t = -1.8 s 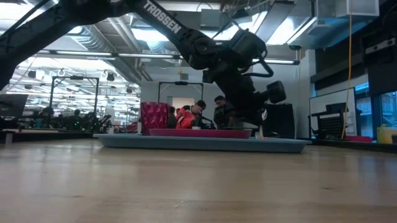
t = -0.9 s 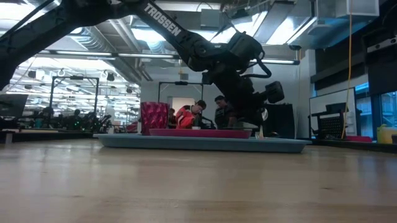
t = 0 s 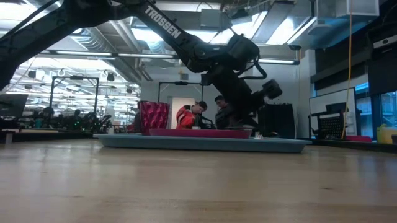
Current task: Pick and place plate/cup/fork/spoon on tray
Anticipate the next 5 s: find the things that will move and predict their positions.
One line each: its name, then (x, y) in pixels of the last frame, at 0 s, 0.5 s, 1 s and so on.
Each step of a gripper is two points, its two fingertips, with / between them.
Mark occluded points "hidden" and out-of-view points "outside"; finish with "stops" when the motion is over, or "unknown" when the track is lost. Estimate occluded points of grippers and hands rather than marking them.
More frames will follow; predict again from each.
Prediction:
robot's left gripper: (259, 126)/(265, 123) outside outside (149, 1)/outside (116, 7)/(111, 1) (123, 69)/(120, 65) (116, 79)/(114, 76) (116, 76)/(115, 72) (117, 77)/(115, 74) (114, 86)/(112, 83) (111, 93)/(110, 91)
robot's right gripper: outside outside outside/(395, 11) (389, 17)/(385, 19) (349, 39)/(347, 40) (333, 46)/(333, 47) (314, 31)/(314, 32) (313, 12)/(314, 12) (270, 53)/(270, 53) (264, 105)/(265, 105) (267, 132)/(267, 132)

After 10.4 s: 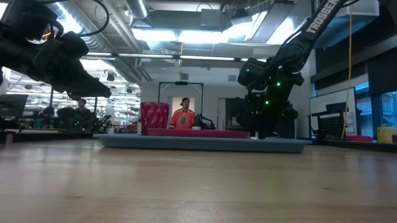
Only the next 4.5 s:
robot's left gripper: (111, 93)/(109, 91) (111, 93)/(109, 91) (111, 93)/(109, 91) (110, 93)/(108, 90) (99, 83)/(94, 79) (101, 84)/(97, 80) (101, 84)/(97, 80) (105, 89)/(102, 85) (113, 72)/(110, 68) (113, 73)/(110, 69)
robot's right gripper: (260, 141)/(261, 141) (252, 139)/(253, 139) (236, 109)/(236, 109) (254, 77)/(254, 78) (301, 80)/(301, 80) (313, 65)/(313, 65) (310, 75)/(309, 75) stops

